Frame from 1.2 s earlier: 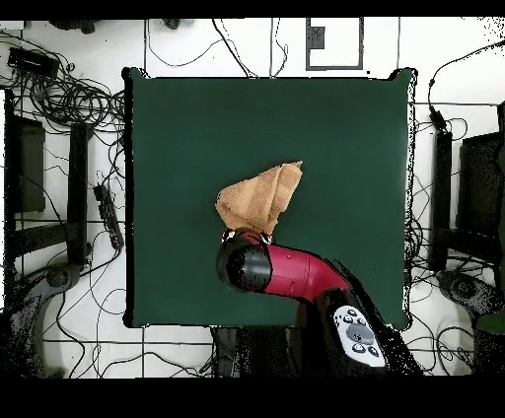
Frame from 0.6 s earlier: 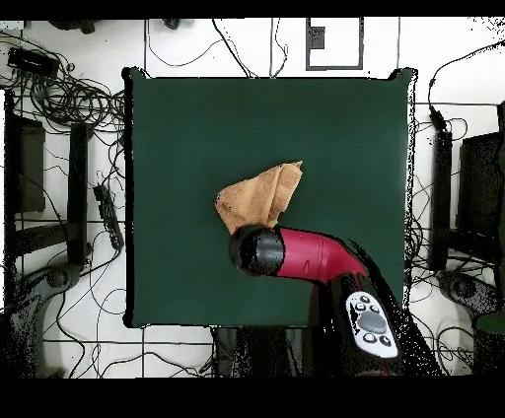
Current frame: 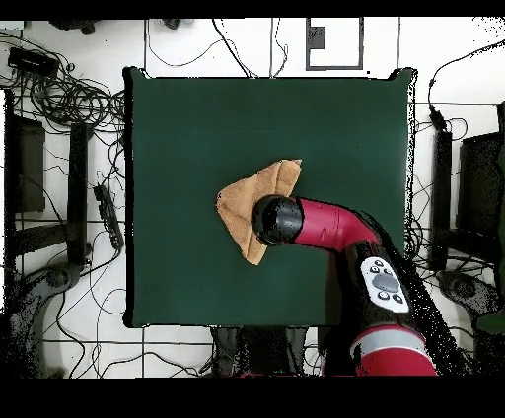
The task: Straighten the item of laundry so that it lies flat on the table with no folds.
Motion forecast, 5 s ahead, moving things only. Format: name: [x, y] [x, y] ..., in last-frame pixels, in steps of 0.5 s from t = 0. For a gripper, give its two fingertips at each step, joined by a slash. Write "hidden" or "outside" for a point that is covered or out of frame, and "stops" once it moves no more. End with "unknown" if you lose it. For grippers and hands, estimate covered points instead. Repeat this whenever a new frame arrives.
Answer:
gripper: [267, 212]/[282, 213] [263, 211]/[278, 212] [260, 209]/[275, 211] [260, 208]/[274, 210] [261, 208]/[264, 208] [262, 207]/[262, 207] [263, 206]/[263, 206] [264, 201]/[264, 201] [261, 196]/[261, 196] [256, 192]/[256, 192] [264, 196]/[264, 196]

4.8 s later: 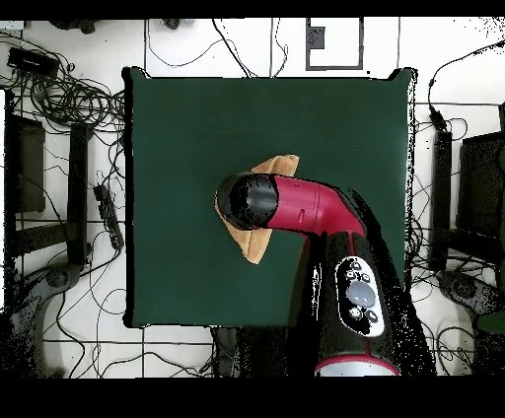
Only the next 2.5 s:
gripper: [258, 194]/[258, 194] [281, 185]/[282, 185] [280, 166]/[298, 169] [286, 144]/[304, 147] [278, 158]/[295, 162] [268, 176]/[285, 179]

